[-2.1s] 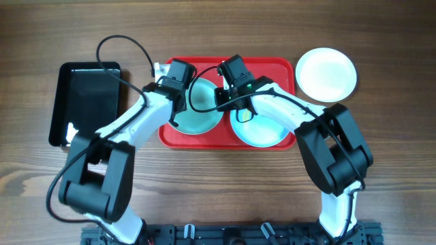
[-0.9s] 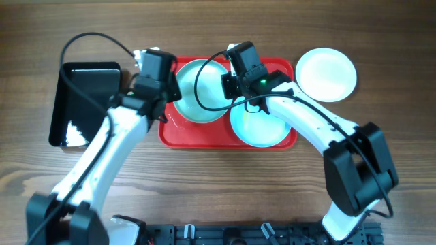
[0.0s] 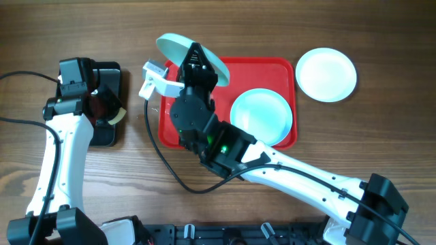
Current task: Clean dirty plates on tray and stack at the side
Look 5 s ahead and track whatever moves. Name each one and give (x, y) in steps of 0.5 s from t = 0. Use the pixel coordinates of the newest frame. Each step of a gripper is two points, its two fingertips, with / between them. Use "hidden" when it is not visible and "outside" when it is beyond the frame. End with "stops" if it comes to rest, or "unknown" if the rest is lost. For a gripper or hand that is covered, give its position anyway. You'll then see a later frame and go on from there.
pale green plate: (193, 59) (247, 67) (286, 71) (322, 74) (327, 75) stops
light blue plate: (261, 118) (261, 118) (261, 118) (261, 118) (261, 118) (261, 118) (246, 116) (225, 115) stops
green and yellow sponge: (114, 114) (115, 114) (115, 113) (115, 112) (115, 112) (115, 112) (131, 106) (169, 104) (196, 109) hidden hidden
robot's left gripper: (108, 106)/(108, 106) (109, 106)/(109, 106) (111, 106)/(111, 106) (110, 106)/(111, 105) (110, 105)/(110, 105) (111, 105)/(111, 104) (121, 102)/(121, 102) (172, 92)/(172, 92) (204, 98)/(204, 98) (218, 109)/(218, 109) (224, 113)/(224, 113)
robot's right gripper: (197, 44)/(197, 44) (261, 56)/(262, 56) (366, 65)/(367, 65) (330, 69)/(344, 76) (272, 102)/(292, 102) (279, 114)/(292, 114) (278, 115)/(278, 115) (247, 114)/(248, 114) (249, 113)/(249, 113) stops

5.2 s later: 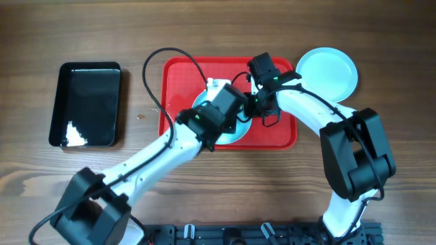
light blue plate: (222, 114) (224, 111) (225, 108) (225, 108) (225, 108) (224, 108) (225, 108) (224, 107) (225, 106) (231, 93) (221, 80)
green and yellow sponge: hidden (224, 118) hidden hidden (230, 105) hidden hidden (212, 113) hidden (146, 104) (139, 107)
robot's left gripper: (222, 113)/(223, 113) (222, 117)/(222, 117) (220, 113)/(220, 113) (202, 104)/(202, 104) (227, 109)/(227, 109) (201, 97)/(201, 98) (195, 83)/(195, 83) (217, 111)/(217, 111) (193, 95)/(193, 95) (153, 94)/(153, 94) (128, 102)/(128, 102)
robot's right gripper: (251, 112)/(251, 112) (254, 108)/(255, 108) (255, 108)/(255, 108) (254, 108)/(255, 108) (254, 108)/(255, 108) (254, 109)/(255, 109) (254, 107)/(254, 107) (254, 106)/(254, 106) (254, 106)/(254, 106) (262, 84)/(262, 84) (233, 66)/(234, 66)

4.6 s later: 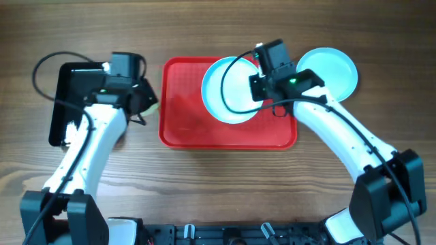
light blue plate: (233, 90) (219, 78) (214, 67) (250, 60) (319, 56) (328, 71) (326, 75) stops
green and yellow sponge: (146, 104) (137, 108) (130, 111) (132, 113) (132, 113) (132, 112) (105, 107) (93, 112) (89, 111) stops
robot's left gripper: (143, 98)/(143, 98) (128, 103)/(128, 103) (128, 104)/(128, 103) (128, 106)/(128, 106) (128, 105)/(128, 105) (128, 105)/(128, 105) (93, 98)/(93, 98) (84, 107)/(94, 96) (74, 100)/(95, 75) stops
robot's right gripper: (263, 82)/(263, 82) (224, 60)/(224, 60) (212, 55)/(212, 55) (274, 62)/(274, 62) (361, 64)/(361, 64) (351, 72)/(364, 83) (322, 64)/(346, 74) (276, 70)/(305, 73) (309, 104)/(344, 105) (316, 124)/(357, 124) (316, 124)/(357, 124)

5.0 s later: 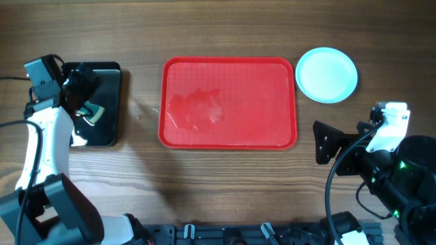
robot's left gripper: (75, 100)/(96, 75) (75, 100)/(96, 75) (75, 100)/(96, 75) (75, 100)/(96, 75) (75, 99)/(96, 75) (75, 99)/(96, 75) (75, 100)/(96, 75) (76, 99)/(96, 75) (76, 99)/(96, 75) (70, 96)/(92, 71) (116, 108)/(150, 107)
robot's right gripper: (316, 124)/(357, 124) (317, 125)/(359, 125) (330, 136)/(372, 136) (335, 134)/(378, 136) (336, 119)/(380, 117) (310, 122)/(346, 116) (307, 126)/(341, 123) stops

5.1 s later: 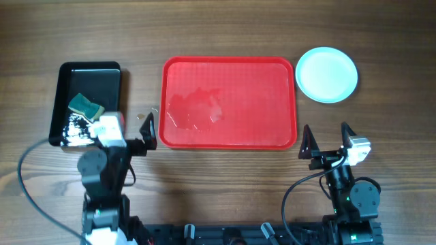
robot's left gripper: (116, 115)/(151, 115) (111, 124)/(148, 124) (111, 130)/(148, 128) stops
robot's right gripper: (307, 126)/(342, 123) (307, 126)/(342, 123) (307, 126)/(342, 123) (307, 126)/(342, 123) (309, 125)/(344, 123) (313, 125)/(353, 122) stops

